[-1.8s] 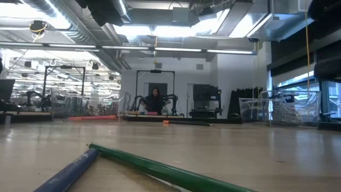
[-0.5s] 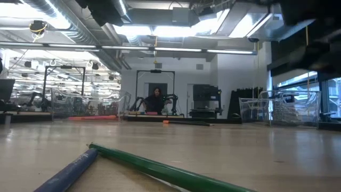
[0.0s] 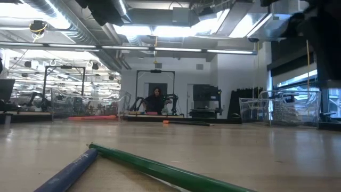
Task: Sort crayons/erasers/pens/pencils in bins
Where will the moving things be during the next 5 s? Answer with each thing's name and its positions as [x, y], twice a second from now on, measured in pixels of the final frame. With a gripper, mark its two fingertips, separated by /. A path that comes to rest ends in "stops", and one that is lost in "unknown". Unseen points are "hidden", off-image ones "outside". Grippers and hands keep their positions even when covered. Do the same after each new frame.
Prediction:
robot's left gripper: [122, 24]/[119, 19] [120, 20]/[117, 15] [127, 11]/[123, 6] outside outside outside outside outside [116, 15]/[116, 7] [82, 39]/[87, 31] [68, 39]/[72, 30]
robot's right gripper: outside [286, 34]/[284, 36] outside outside outside outside outside outside outside outside outside

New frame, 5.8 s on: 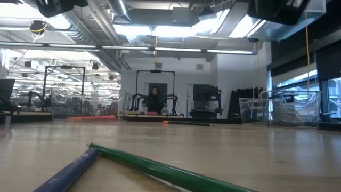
green pencil with orange eraser cap: [178, 175] [178, 175] [178, 175] [178, 175] [171, 175] [174, 177] [311, 191] [304, 191] [227, 154] [102, 92] [76, 47]
dark blue crayon: [67, 174] [67, 174] [67, 174] [67, 174] [60, 174] [31, 176] hidden hidden hidden hidden hidden
robot's left gripper: [85, 3]/outside [85, 4]/outside [85, 4]/outside [85, 4]/outside [85, 4]/outside [85, 4]/outside [85, 4]/outside [85, 4]/outside [85, 4]/outside [80, 2]/outside outside
robot's right gripper: outside/[261, 12] [254, 19]/[251, 52] outside/[288, 46] outside/[287, 98] outside outside outside/[284, 191] outside outside [189, 94]/[188, 95] [151, 39]/[152, 40]

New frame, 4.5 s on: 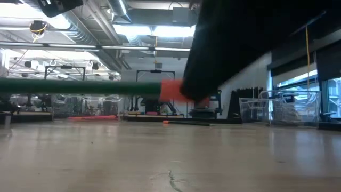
green pencil with orange eraser cap: [93, 88] [75, 44] [82, 41] [98, 44] [100, 53] [95, 65] [95, 73] [94, 71] [94, 69] stops
robot's left gripper: [79, 2]/outside outside outside [96, 10]/[98, 7] [97, 25]/[101, 25] [96, 28]/[100, 27] [89, 36]/[93, 37] [83, 52]/[84, 55] [88, 60]/[87, 63] [88, 65]/[87, 67] [88, 73]/[87, 75]
robot's right gripper: [188, 89]/[187, 90] [149, 39]/[150, 40] [130, 41]/[131, 41] [139, 51]/[139, 51] [132, 54]/[132, 54] [123, 74]/[123, 73] [122, 80]/[122, 80] [122, 80]/[122, 79] [121, 77]/[121, 77] stops

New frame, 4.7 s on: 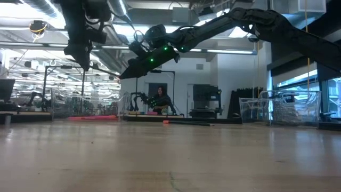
green pencil with orange eraser cap: [94, 68] [94, 68] [93, 68] [95, 76] [92, 92] [92, 108] [93, 116] stops
robot's left gripper: [88, 69]/[87, 71] [87, 74]/[87, 74] [87, 74]/[87, 74] [88, 79]/[88, 79] [85, 98]/[85, 98] [87, 103]/[86, 103] [88, 102]/[88, 103] [94, 75]/[95, 75] [84, 59]/[84, 58] [67, 51]/[69, 49] [42, 47]/[46, 45]
robot's right gripper: [121, 76]/[121, 76] [121, 76]/[121, 76] [123, 75]/[125, 74] [133, 65]/[136, 64] [140, 58]/[142, 57] [138, 53]/[140, 53] [140, 54]/[142, 54] [163, 60]/[163, 62] [168, 61]/[169, 64] [168, 52]/[167, 57] [163, 41]/[161, 47]

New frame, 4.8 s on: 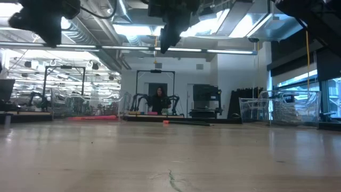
dark blue crayon: hidden hidden hidden hidden hidden hidden hidden [34, 179] [42, 170] [43, 156] hidden
robot's left gripper: [54, 47]/[58, 44] [24, 47]/[29, 45] [10, 42]/[12, 38] [11, 31]/[12, 25] stops
robot's right gripper: [165, 46]/[163, 51] [161, 36]/[161, 42] outside [53, 10]/[83, 36] outside outside outside/[4, 158] outside/[10, 165] outside/[4, 172] outside [12, 111]/[20, 111]

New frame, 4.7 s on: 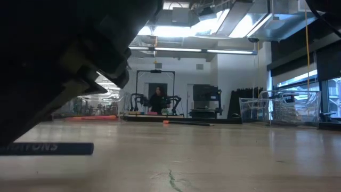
robot's left gripper: [13, 31]/[13, 25] [13, 31]/[12, 25] [22, 19]/[20, 12] outside outside outside outside outside outside outside outside
robot's right gripper: outside [25, 65]/[32, 67] outside outside outside outside outside outside outside outside outside

